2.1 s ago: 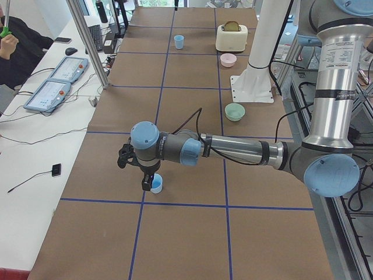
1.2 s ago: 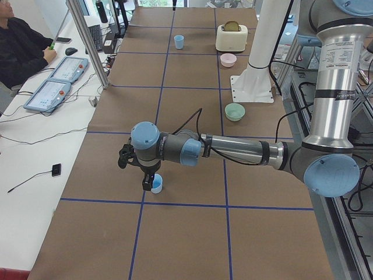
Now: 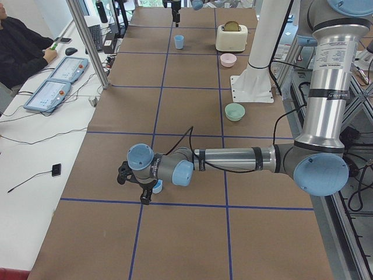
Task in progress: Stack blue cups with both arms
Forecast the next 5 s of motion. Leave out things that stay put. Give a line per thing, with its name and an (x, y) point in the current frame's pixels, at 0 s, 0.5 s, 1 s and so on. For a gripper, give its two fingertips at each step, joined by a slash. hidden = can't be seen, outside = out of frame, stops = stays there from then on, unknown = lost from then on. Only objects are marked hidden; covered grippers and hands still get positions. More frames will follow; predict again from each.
light blue cup: (156, 184) (155, 184) (155, 184) (155, 184) (155, 184) (155, 182) (154, 169) (152, 142) (161, 110) (171, 88) (179, 83)
robot's left gripper: (149, 200)/(154, 180) (145, 198)/(150, 180) (143, 195)/(148, 178) (146, 196)/(151, 179) (150, 197)/(154, 183) (154, 193)/(157, 185) (153, 180)/(153, 180) (150, 144)/(150, 143) (160, 106)/(160, 106) (173, 91)/(173, 90) (184, 85)/(184, 84)
robot's right gripper: (177, 28)/(174, 23) (178, 30)/(175, 25) (178, 30)/(175, 25) (178, 31)/(175, 26) (178, 31)/(175, 26) (178, 31)/(175, 26) (179, 32)/(175, 27) (180, 35)/(176, 30) (179, 39)/(175, 33) (178, 41)/(176, 36) (177, 40)/(177, 40)

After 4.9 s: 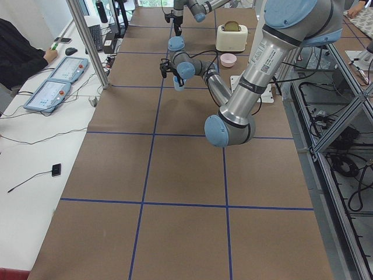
light blue cup: (179, 42) (176, 39) (173, 36) (173, 37) (173, 39) hidden hidden hidden hidden hidden hidden
robot's left gripper: (181, 87)/(181, 86) (186, 81)/(185, 81) (186, 84)/(186, 84) (186, 84)/(185, 83) (183, 84)/(182, 75) (175, 90)/(175, 79) (169, 97)/(170, 85) (169, 98)/(170, 86) stops
robot's right gripper: (178, 40)/(177, 39) (176, 40)/(176, 40) (172, 35)/(172, 34) (171, 29)/(170, 29) (174, 38)/(174, 38) (182, 56)/(182, 55) (184, 67)/(184, 67) (183, 69)/(182, 68) (181, 69)/(181, 68) (180, 71)/(179, 68) (174, 64)/(172, 58)

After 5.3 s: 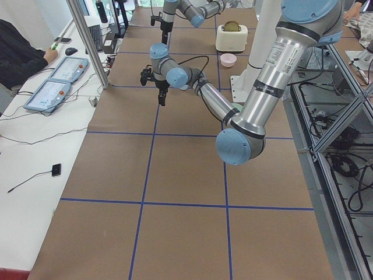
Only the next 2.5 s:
robot's left gripper: (163, 106)/(166, 93) (150, 128)/(157, 115) (142, 156)/(152, 141) (139, 179)/(149, 162) (140, 191)/(149, 172) (140, 193)/(149, 174)
robot's right gripper: (163, 52)/(163, 46) (156, 34)/(156, 28) (165, 24)/(164, 17) (171, 14)/(171, 9) (177, 11)/(178, 6) (179, 11)/(180, 5)

